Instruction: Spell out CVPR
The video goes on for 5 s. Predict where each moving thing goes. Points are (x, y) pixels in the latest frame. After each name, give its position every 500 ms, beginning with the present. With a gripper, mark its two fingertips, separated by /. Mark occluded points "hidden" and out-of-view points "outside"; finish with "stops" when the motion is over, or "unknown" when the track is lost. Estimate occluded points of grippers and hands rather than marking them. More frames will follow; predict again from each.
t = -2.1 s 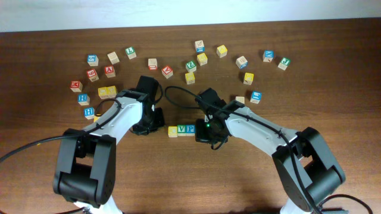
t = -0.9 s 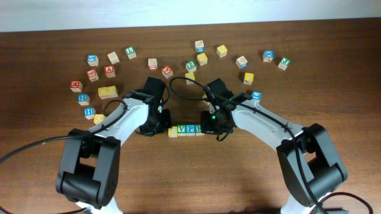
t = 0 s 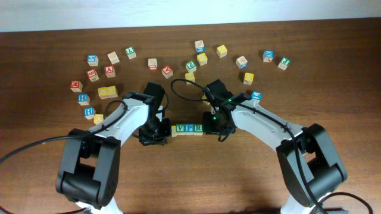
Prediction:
robot's left gripper: (164, 144)/(164, 144) (168, 141)/(168, 141) (159, 123)/(159, 123) (165, 128)/(165, 128) (165, 131)/(165, 131) (160, 133)/(162, 133) (110, 133)/(138, 122) stops
robot's right gripper: (207, 130)/(213, 130) (212, 128)/(220, 129) (210, 129)/(212, 130) (205, 128)/(207, 128) (203, 126)/(205, 126) (204, 127)/(210, 128) (230, 136)/(260, 139) (234, 157)/(265, 160) (261, 134)/(290, 132) (265, 128)/(293, 127) (265, 129)/(294, 127)

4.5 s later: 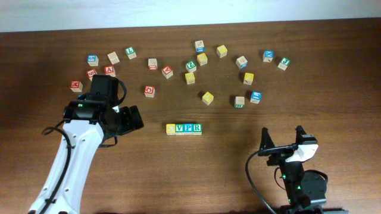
robot's left gripper: (109, 134)/(138, 123) (109, 134)/(138, 123) (107, 136)/(137, 124) (102, 153)/(134, 148) (102, 138)/(135, 142) (100, 131)/(134, 135) (92, 138)/(124, 135) stops

